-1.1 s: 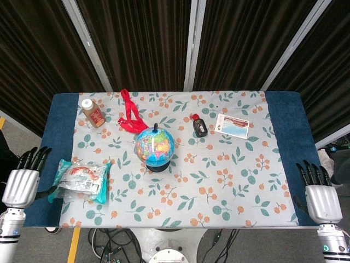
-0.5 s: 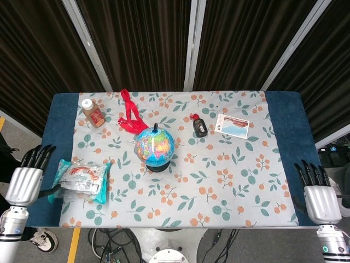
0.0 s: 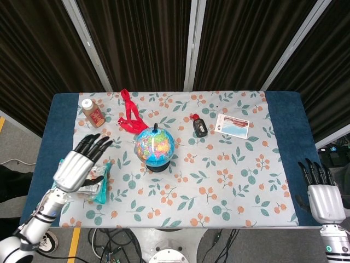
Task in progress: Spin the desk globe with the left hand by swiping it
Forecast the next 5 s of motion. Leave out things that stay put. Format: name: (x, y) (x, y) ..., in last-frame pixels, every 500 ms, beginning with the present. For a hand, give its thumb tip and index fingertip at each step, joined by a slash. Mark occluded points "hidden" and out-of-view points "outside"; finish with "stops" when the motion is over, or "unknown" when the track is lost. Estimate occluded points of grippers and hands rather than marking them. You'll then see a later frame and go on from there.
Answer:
left robot hand: (103, 177)/(113, 141) (136, 182)/(155, 151) (139, 183)/(159, 153) (130, 182)/(148, 150) (115, 178)/(128, 144) (126, 177)/(142, 145) (138, 181)/(157, 150) (127, 180)/(143, 148) (109, 175)/(121, 140) (128, 180)/(145, 148) (141, 184)/(161, 155)

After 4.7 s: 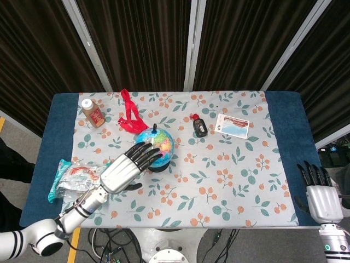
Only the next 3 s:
left robot hand: (142, 185)/(162, 155) (140, 184)/(160, 155) (133, 182)/(151, 152) (117, 177)/(131, 144) (119, 177)/(134, 144) (136, 182)/(154, 150) (125, 180)/(141, 147)

